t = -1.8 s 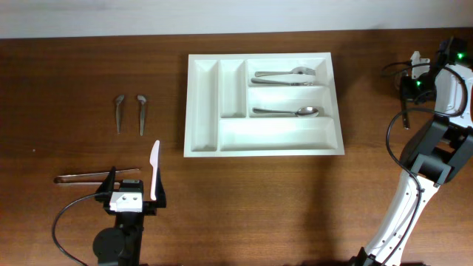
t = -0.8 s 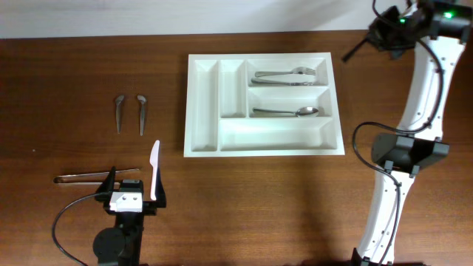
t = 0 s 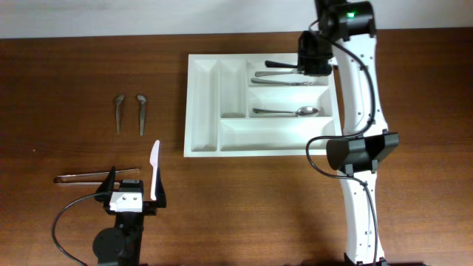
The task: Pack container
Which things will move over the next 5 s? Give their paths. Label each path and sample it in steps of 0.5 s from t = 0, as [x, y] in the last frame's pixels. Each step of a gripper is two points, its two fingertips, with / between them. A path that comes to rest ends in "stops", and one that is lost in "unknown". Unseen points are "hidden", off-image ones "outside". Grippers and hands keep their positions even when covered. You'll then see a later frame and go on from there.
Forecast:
large metal spoon: [302, 67] [296, 84] [291, 101] [289, 106] stops
robot's left gripper: [115, 168]/[156, 169] [115, 168]/[156, 169] [115, 168]/[156, 169] [115, 168]/[156, 169] [115, 168]/[156, 169] [115, 168]/[156, 169] [115, 168]/[156, 169] [115, 168]/[156, 169] [115, 168]/[156, 169] [113, 172]/[155, 172] [80, 156]/[126, 150]
robot's right gripper: [300, 66]/[300, 67] [296, 90]/[296, 90] [296, 93]/[296, 106] [296, 59]/[307, 81] [371, 28]/[406, 45] [400, 41]/[440, 50] [396, 108]/[436, 112] [415, 109]/[453, 114] stops

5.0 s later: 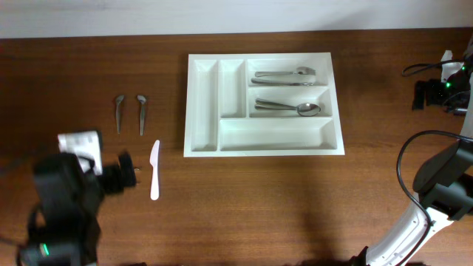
robot's left gripper: [80, 156]/[126, 150] [82, 161]/[102, 125] [85, 173]/[80, 133] [103, 176]/[89, 138] [110, 188]/[91, 154] [85, 175]/[78, 143] [73, 174]/[75, 142] [69, 159]/[82, 126] [83, 167]/[95, 135] [81, 184]/[90, 150] [85, 184]/[94, 151]

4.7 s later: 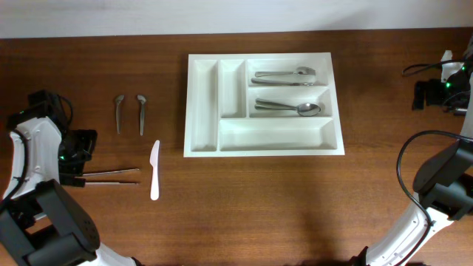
metal tongs: [97, 177] [97, 177] [97, 177] [97, 177] [97, 177] [97, 177] [97, 177] [98, 175] [132, 153] [189, 117] [245, 81]
robot's left gripper: [81, 186]/[90, 152] [86, 184]/[94, 150] [89, 191]/[97, 158] [95, 196]/[102, 164] [92, 197]/[98, 164] [96, 196]/[101, 164] [98, 189]/[101, 169] [100, 180]/[100, 179] [102, 137]/[103, 136] [203, 82]/[205, 82] [243, 88]/[246, 88]

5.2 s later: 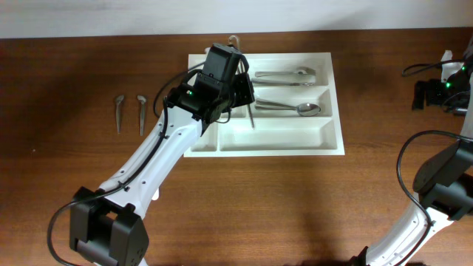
metal tongs: [243, 81] [264, 101] [273, 117] [276, 124] [279, 123] hidden hidden hidden hidden [282, 123] [279, 132]
robot's left gripper: [245, 88]/[247, 88] [259, 96]/[260, 93] [283, 126]/[284, 123] [279, 126]/[280, 123] [283, 125]/[285, 123] [313, 104]/[316, 103] [276, 137]/[279, 139] [278, 113]/[279, 116] [278, 113]/[279, 117] [277, 123]/[278, 128] [275, 128]/[276, 135]

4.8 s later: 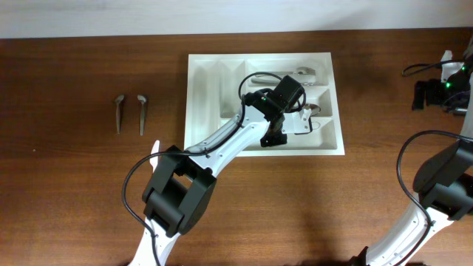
metal tongs: [281, 129] [276, 136] stops
robot's left gripper: [275, 128]/[276, 134] [272, 136]/[273, 142] [273, 126]/[277, 151] [288, 88]/[295, 121] [258, 51]/[285, 76] [156, 61]/[193, 66] [130, 86]/[164, 81] [137, 99]/[168, 94] [139, 107]/[169, 102] [134, 106]/[164, 104] [138, 110]/[167, 108]

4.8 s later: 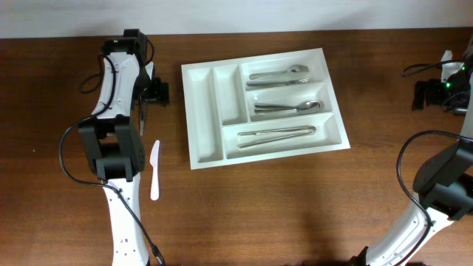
small metal spoon: [142, 114] [145, 113] [149, 113] [153, 113] [163, 112] [167, 111] stops
robot's left gripper: [136, 108]/[165, 106] [141, 110]/[165, 108] [148, 109]/[158, 109] [153, 109]/[153, 109] [147, 108]/[159, 107] [145, 103]/[167, 101] [154, 96]/[174, 93] [162, 94]/[180, 91] [160, 96]/[178, 93] [161, 97]/[180, 96] [164, 97]/[178, 97]

